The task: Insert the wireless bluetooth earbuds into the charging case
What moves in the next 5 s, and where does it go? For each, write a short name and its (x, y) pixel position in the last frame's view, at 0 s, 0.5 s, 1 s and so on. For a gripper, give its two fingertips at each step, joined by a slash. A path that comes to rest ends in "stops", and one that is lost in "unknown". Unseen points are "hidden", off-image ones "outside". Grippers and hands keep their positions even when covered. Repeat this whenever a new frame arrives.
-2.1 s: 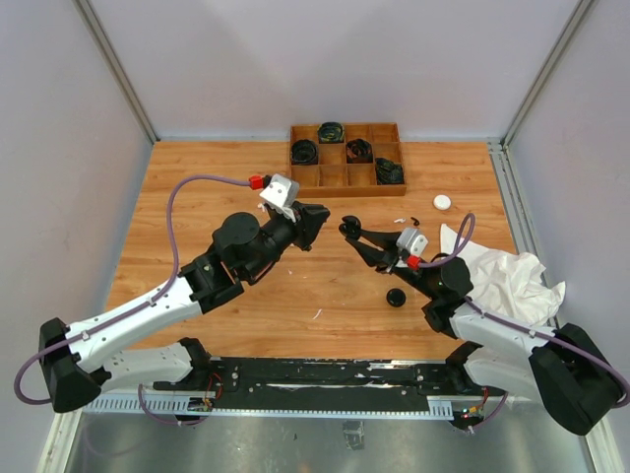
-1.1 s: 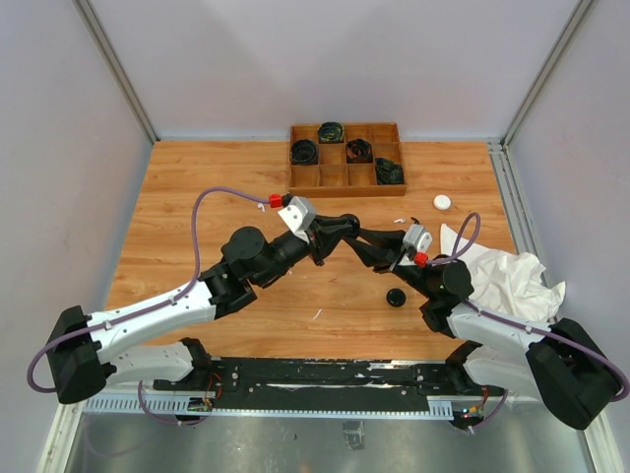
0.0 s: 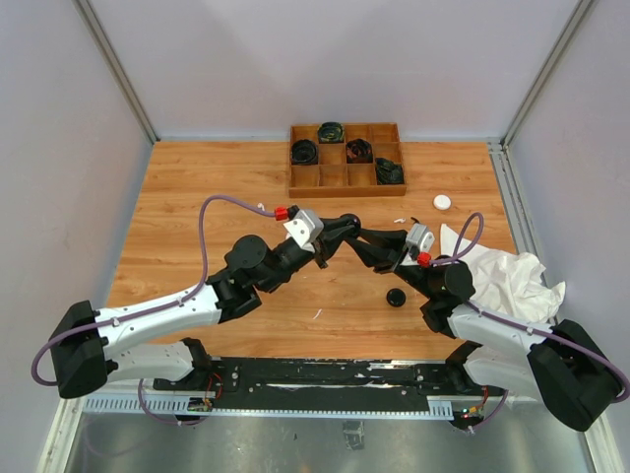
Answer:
black round charging case: (349, 225) (350, 224) (350, 224) (351, 224) (351, 223) (352, 223) (352, 223) (349, 227) (342, 234) (341, 240) (343, 251)
robot's left gripper: (350, 220)/(354, 225) (349, 224)/(352, 229) (347, 228)/(353, 234) (341, 228)/(354, 244) (335, 221)/(348, 231) (346, 227)/(356, 236) (351, 230)/(361, 240) (333, 213)/(347, 224) (333, 224)/(343, 236) (338, 230)/(345, 244) (323, 219)/(335, 234)
robot's right gripper: (345, 234)/(349, 228) (345, 235)/(349, 228) (345, 234)/(349, 228) (346, 233)/(351, 226) (347, 233)/(352, 226) (347, 233)/(352, 226) (347, 233)/(352, 226) (346, 236)/(350, 229) (338, 244)/(341, 237) (335, 247)/(338, 239) (335, 253)/(338, 247)

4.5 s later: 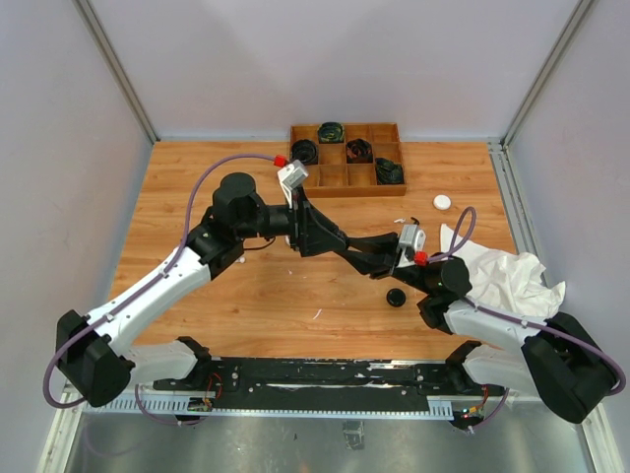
black round charging case: (341, 240) (343, 252) (343, 266) (340, 279) (339, 287) stops
robot's left gripper: (338, 230)/(345, 244) (317, 218)/(332, 232) (270, 248)/(298, 248) (261, 263)/(288, 263) (266, 268)/(292, 272) (280, 269)/(305, 275) (288, 269)/(311, 276) (295, 266)/(316, 272) (297, 266)/(315, 269) (307, 266)/(319, 269) (315, 265)/(322, 270)
robot's right gripper: (335, 247)/(338, 239) (336, 255)/(339, 248) (344, 273)/(348, 270) (335, 289)/(340, 288) (340, 292)/(352, 291) (371, 283)/(393, 279) (384, 296)/(407, 292) (387, 299)/(406, 295) (372, 288)/(387, 281) (344, 276)/(352, 259) (330, 267)/(335, 248)

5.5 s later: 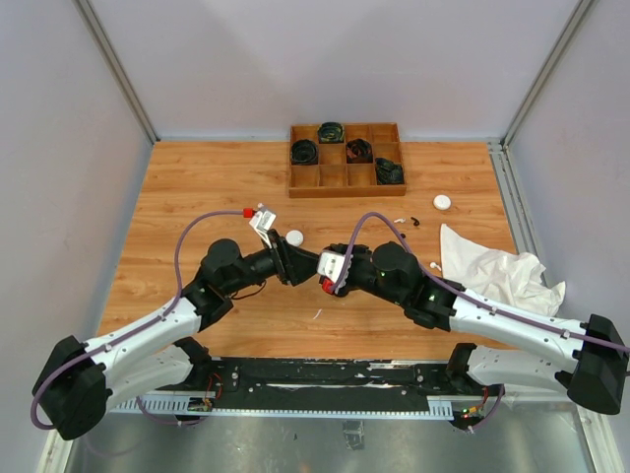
black round charging case: hidden hidden hidden (321, 259) (318, 268) (317, 275) (317, 281) (317, 281) (318, 280) stops
robot's left gripper: (319, 257)/(326, 263) (317, 257)/(324, 262) (321, 257)/(326, 261) (319, 258)/(323, 261) (312, 269)/(315, 275) (312, 276)/(314, 284) (313, 279)/(314, 288) (314, 280)/(316, 289) (315, 272)/(320, 291) (322, 274)/(325, 288) (325, 277)/(326, 285)
robot's right gripper: (324, 266)/(329, 246) (321, 264)/(327, 244) (319, 265)/(326, 245) (317, 269)/(327, 243) (332, 277)/(343, 243) (327, 282)/(331, 253) (323, 290)/(321, 269) (321, 286)/(320, 277) (324, 281)/(323, 272) stops

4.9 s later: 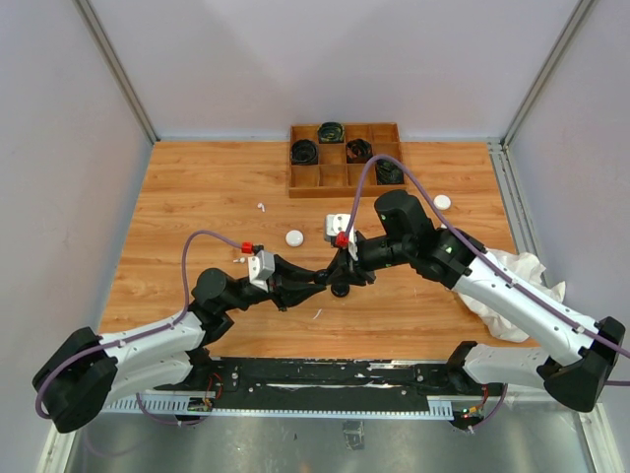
black round charging case: (322, 278) (322, 277) (322, 275) (317, 269) (304, 260) (303, 261) (303, 263) (304, 265) (303, 264) (302, 261) (297, 258)
black earbud: hidden hidden hidden hidden (403, 237) (403, 237) (403, 237) (403, 239) (392, 240) (375, 245) (375, 286)
robot's left gripper: (324, 277)/(326, 285) (324, 277)/(325, 285) (322, 282)/(324, 290) (316, 273)/(319, 280) (302, 266)/(306, 272) (301, 266)/(305, 272) (301, 268)/(305, 274) (302, 270)/(306, 276) (303, 270)/(306, 276) (301, 266)/(304, 272) (297, 263)/(301, 269)
robot's right gripper: (326, 280)/(326, 272) (326, 280)/(326, 268) (326, 273)/(327, 260) (336, 257)/(343, 239) (378, 234)/(394, 227) (399, 234)/(412, 232) (397, 239)/(407, 238) (400, 238)/(406, 237) (393, 243)/(397, 242) (370, 238)/(374, 236) (372, 285)/(377, 283)

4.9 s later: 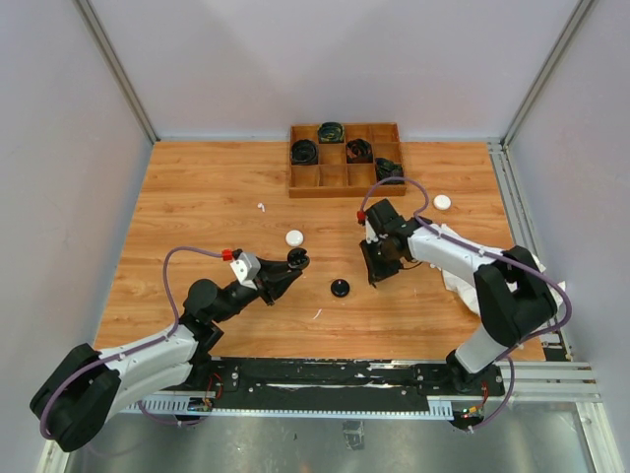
black earbud: (374, 285) (379, 297) (382, 296) (382, 296) (381, 294) hidden hidden hidden hidden hidden hidden
robot's right gripper: (371, 281)/(376, 280) (375, 296)/(385, 293) (376, 293)/(387, 287) (377, 295)/(384, 290) (374, 287)/(378, 285) (351, 262)/(356, 260) (331, 254)/(335, 250) (311, 260)/(314, 256) (302, 263)/(304, 258) stops

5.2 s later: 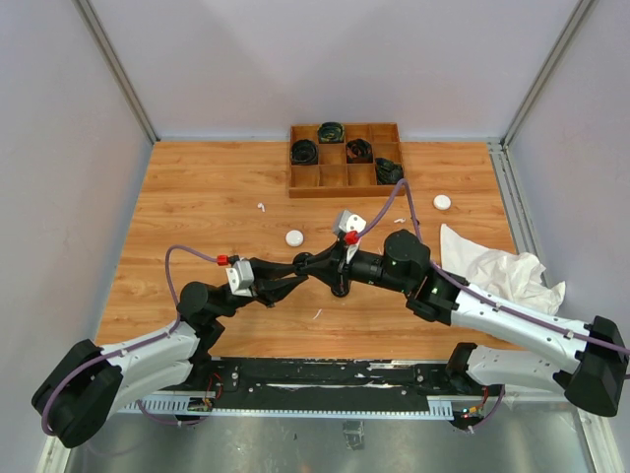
robot's right gripper: (303, 267)/(305, 262) (302, 268)/(305, 262) (303, 284)/(309, 265) (307, 279)/(314, 263) (300, 281)/(306, 266) (300, 285)/(304, 271) (297, 281)/(303, 268) (302, 280)/(308, 266) stops

